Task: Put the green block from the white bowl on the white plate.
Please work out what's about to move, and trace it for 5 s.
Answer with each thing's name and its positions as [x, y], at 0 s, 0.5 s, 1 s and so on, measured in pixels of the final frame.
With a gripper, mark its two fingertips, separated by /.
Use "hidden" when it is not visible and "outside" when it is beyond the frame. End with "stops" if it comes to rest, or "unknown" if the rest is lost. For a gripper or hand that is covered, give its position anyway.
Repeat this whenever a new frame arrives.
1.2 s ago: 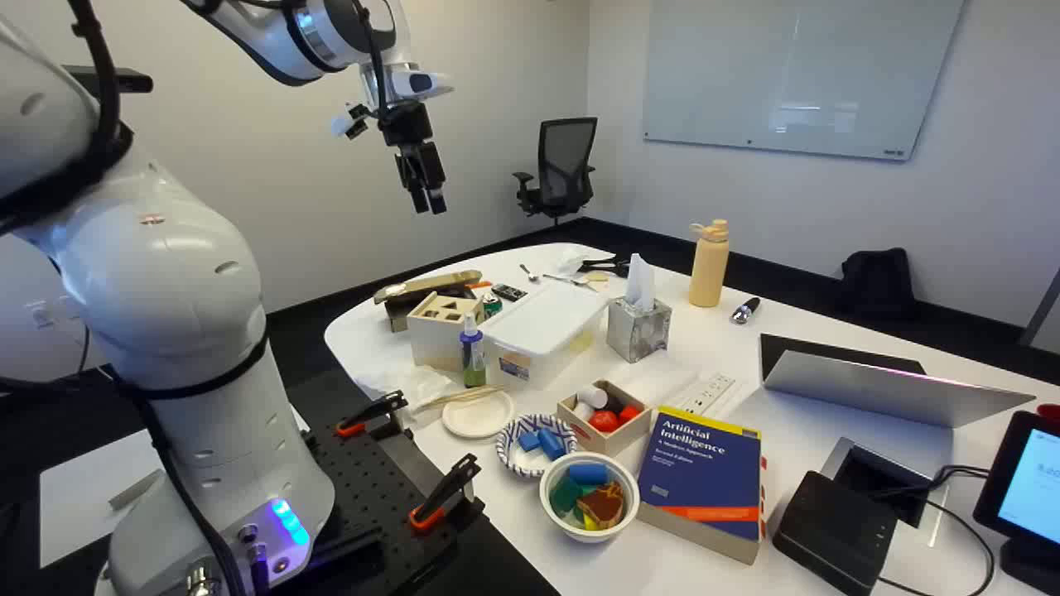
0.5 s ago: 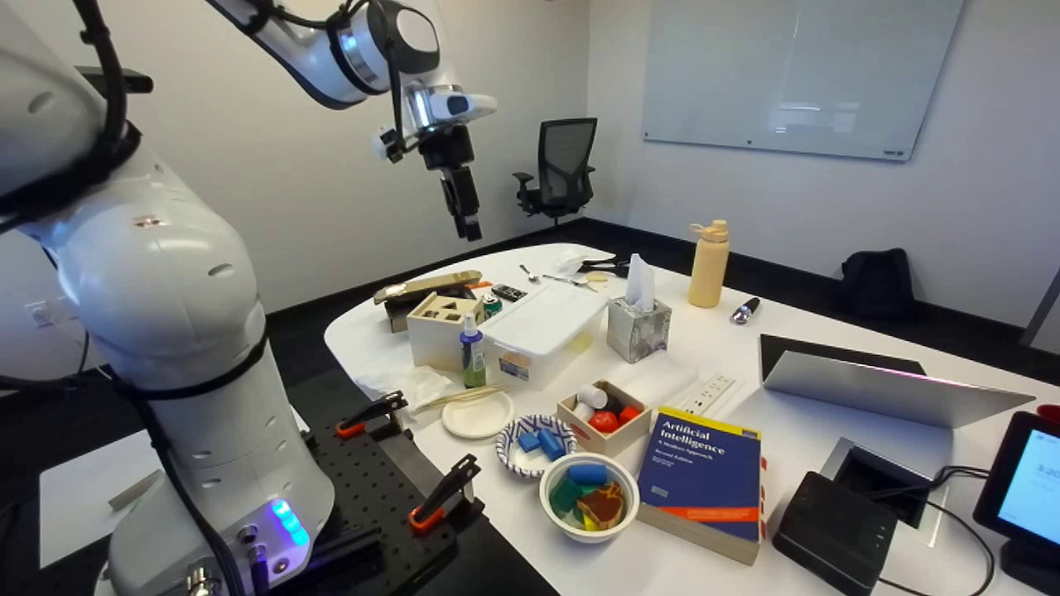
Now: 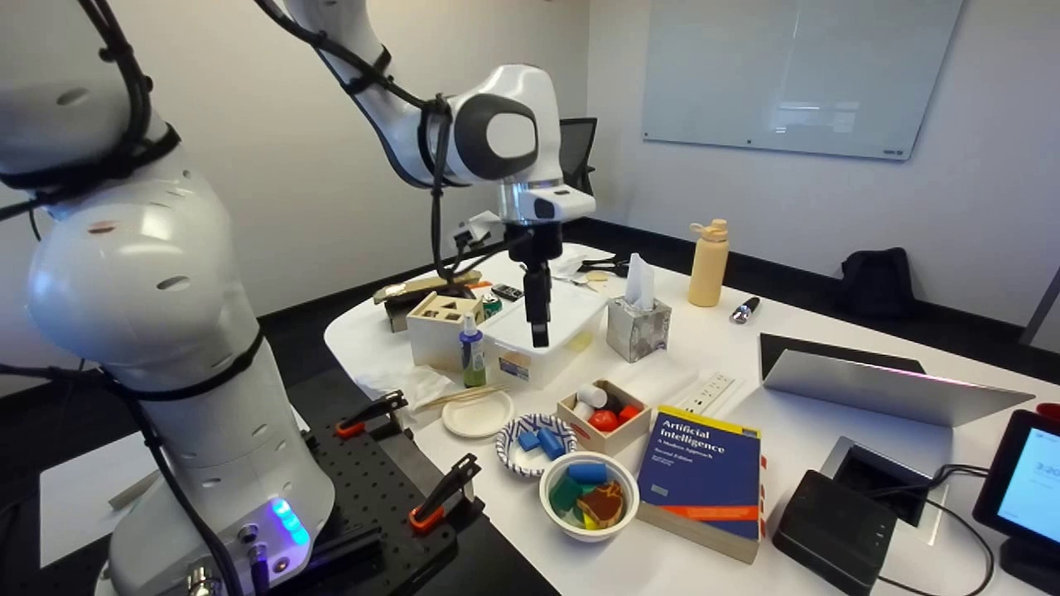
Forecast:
green block: [565, 493] [565, 493] [565, 493] [565, 493] [565, 493] [569, 502] [569, 506] [569, 500] [576, 477] [545, 445] [509, 402]
blue cylinder block: [586, 473] [586, 473] [586, 473] [586, 473] [586, 473] [594, 481] [601, 486] [604, 486] [605, 479] stops
gripper: [543, 344]/[544, 321] [580, 418]/[582, 388] [569, 458]/[571, 426] [566, 486]/[562, 450] [577, 496]/[570, 460] [582, 507]/[574, 471] [580, 514]/[574, 488] [579, 512]/[576, 493] [589, 485]/[583, 469] [562, 444]/[559, 434] [498, 404]/[498, 394]

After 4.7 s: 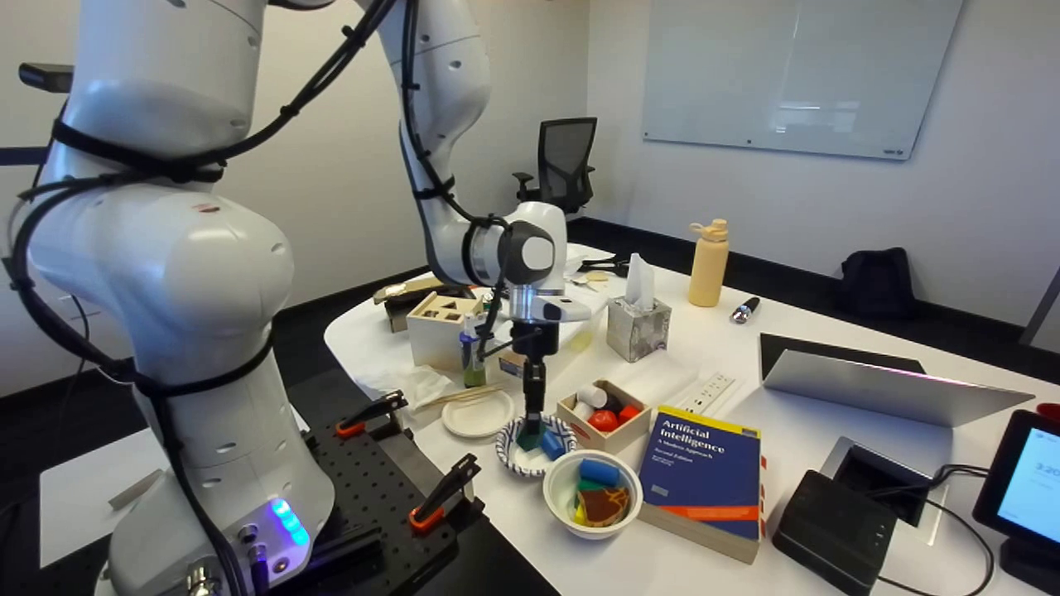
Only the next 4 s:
green block: [530, 434] [498, 385] [490, 361] [486, 389] [491, 400] [488, 408] stops
gripper: [535, 432]/[533, 422] [492, 386]/[493, 377] [488, 362]/[490, 353] [483, 390]/[487, 381] [488, 403]/[492, 394] [491, 407]/[497, 393] [490, 407]/[498, 389] [506, 392]/[515, 374] [528, 351]/[529, 330]

